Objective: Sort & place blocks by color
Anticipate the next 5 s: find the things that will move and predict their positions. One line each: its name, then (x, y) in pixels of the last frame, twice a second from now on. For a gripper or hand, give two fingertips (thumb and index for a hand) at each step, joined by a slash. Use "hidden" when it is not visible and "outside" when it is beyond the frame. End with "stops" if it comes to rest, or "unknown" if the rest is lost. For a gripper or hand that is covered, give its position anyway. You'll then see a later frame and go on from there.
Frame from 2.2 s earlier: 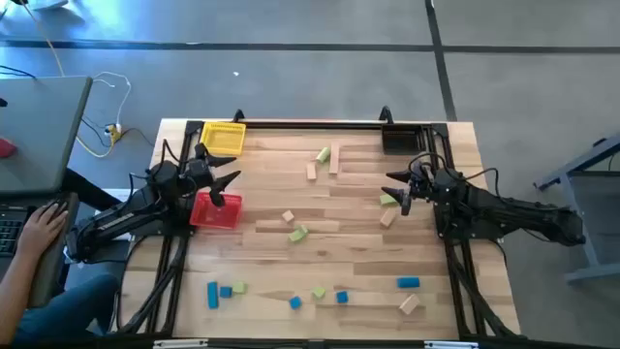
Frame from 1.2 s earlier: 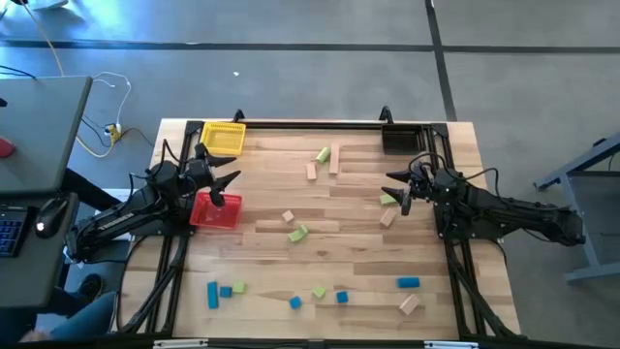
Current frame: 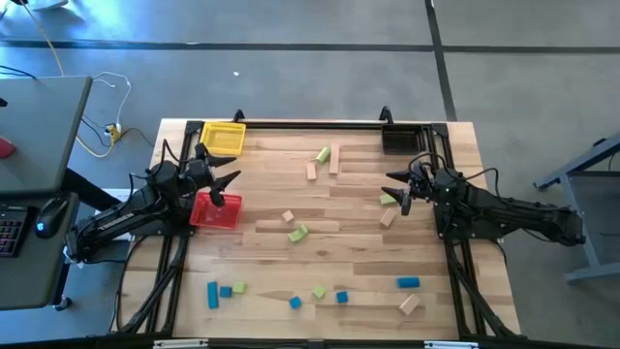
robot's right gripper: (381, 188)/(385, 175) (381, 188)/(385, 175) (381, 188)/(385, 175) (381, 188)/(385, 175) (381, 188)/(385, 175) (381, 188)/(385, 175) (381, 188)/(385, 175) (381, 187)/(385, 176) (382, 182)/(385, 173) (385, 173)/(392, 161) (374, 180)/(381, 168)

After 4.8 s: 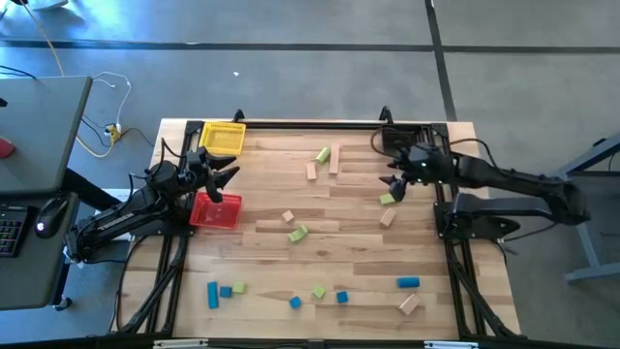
green rectangular block: (389, 199) (389, 199) (389, 199) (389, 199) hidden hidden hidden hidden hidden hidden (395, 144)
robot's left gripper: (237, 159)/(239, 167) (236, 159)/(239, 167) (237, 159)/(240, 168) (237, 159)/(240, 168) (237, 159)/(240, 168) (237, 161)/(240, 169) (236, 161)/(237, 171) (235, 159)/(237, 169) (249, 173)/(250, 183) (255, 206)/(254, 215) (251, 236)/(249, 245)
robot's right gripper: (379, 179)/(386, 167) (380, 186)/(384, 172) (390, 195)/(390, 180) (389, 204)/(387, 190) (387, 206)/(387, 194) (381, 200)/(381, 195) (375, 163)/(377, 158) (391, 133)/(396, 129) (394, 136)/(399, 132) (393, 140)/(399, 134) (393, 137)/(403, 129)

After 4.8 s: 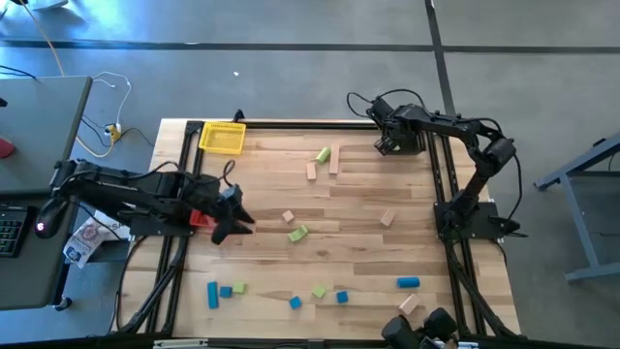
robot's left gripper: (254, 224)/(252, 233) (244, 251)/(242, 259) (244, 256)/(241, 265) (242, 250)/(240, 262) (234, 265)/(232, 278) (225, 277)/(224, 290) (224, 282)/(223, 295) (224, 283)/(223, 296) (228, 282)/(227, 294) (230, 284)/(230, 292) (225, 259)/(226, 266)
robot's right gripper: (394, 139)/(403, 131) (386, 133)/(396, 126) (368, 122)/(378, 114) (354, 139)/(363, 129) (348, 145)/(357, 135) (348, 145)/(357, 135) (348, 145)/(357, 135) (348, 145)/(356, 135) (348, 145)/(356, 135) (348, 145)/(356, 135) (342, 151)/(350, 141)

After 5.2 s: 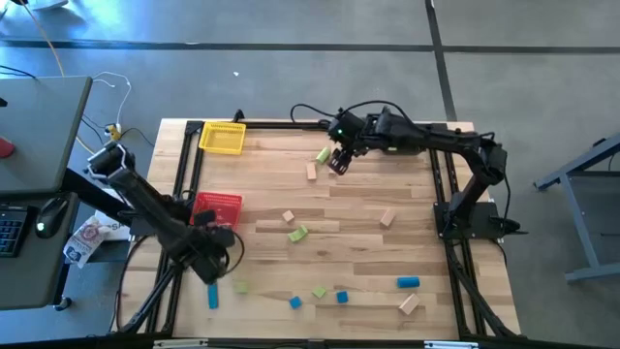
plain wooden cube: (288, 216) (288, 216) (288, 216) (288, 216) (288, 216) (288, 216) (288, 216) (288, 216) (285, 215) (276, 189) (277, 169)
robot's left gripper: (222, 237)/(224, 243) (217, 204)/(221, 210) (214, 202)/(218, 208) (219, 209)/(223, 215) (219, 206)/(224, 215) (223, 205)/(230, 215) (230, 202)/(236, 212) (230, 198)/(236, 209) (231, 195)/(236, 206) (242, 186)/(248, 197) (255, 162)/(263, 170)
robot's right gripper: (335, 156)/(342, 146) (318, 171)/(324, 160) (310, 195)/(313, 182) (299, 211)/(296, 198) (296, 220)/(291, 208) (290, 222)/(284, 210) (290, 222)/(284, 210) (289, 222)/(285, 212) (288, 220)/(286, 214) (276, 192)/(275, 186) (277, 173)/(277, 166)

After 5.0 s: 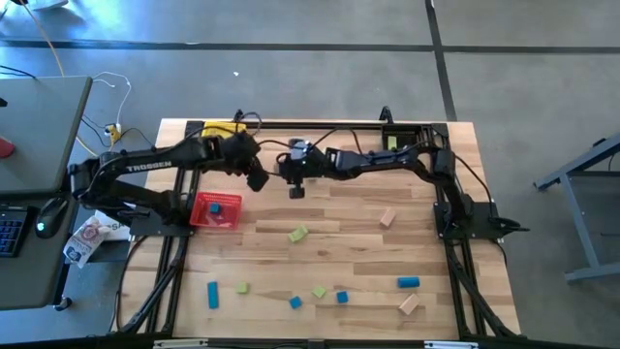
robot's left gripper: (255, 162)/(263, 170) (262, 153)/(270, 159) (263, 152)/(270, 157) (267, 154)/(272, 158) (268, 154)/(271, 157) (268, 153)/(270, 156) (250, 133)/(255, 136) (235, 121)/(240, 123) (230, 125)/(236, 128) (231, 137)/(237, 140) (228, 138)/(236, 141)
robot's right gripper: (277, 173)/(277, 166) (276, 164)/(276, 158) (270, 161)/(271, 155) (266, 160)/(268, 153) (267, 159)/(269, 152) (268, 163)/(271, 150) (281, 158)/(282, 145) (291, 144)/(292, 131) (295, 140)/(296, 126) (318, 155)/(314, 143) (319, 161)/(314, 149)

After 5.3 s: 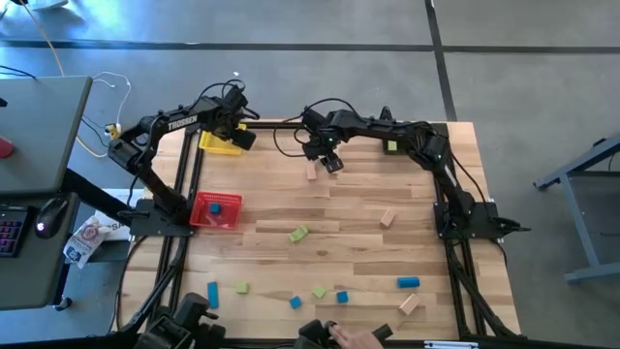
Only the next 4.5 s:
green cylinder block: (323, 155) hidden hidden hidden hidden hidden (398, 129) hidden hidden hidden
human hand: (335, 343)/(329, 328) (336, 343)/(330, 326) (340, 345)/(336, 330) (349, 346)/(345, 334) outside outside outside outside outside outside
robot's left gripper: (228, 138)/(237, 142) (232, 133)/(241, 138) (232, 127)/(241, 132) (232, 127)/(241, 133) (233, 128)/(241, 133) (233, 127)/(241, 133) (233, 128)/(241, 133) (232, 128)/(241, 133) (242, 133)/(249, 140) (261, 144)/(267, 152)
robot's right gripper: (321, 162)/(316, 150) (323, 163)/(317, 152) (322, 158)/(320, 154) (328, 152)/(328, 147) (353, 139)/(353, 135) (373, 133)/(374, 129) (387, 130)/(389, 125) (400, 133)/(403, 128) (401, 132)/(405, 129) (399, 136)/(405, 133)

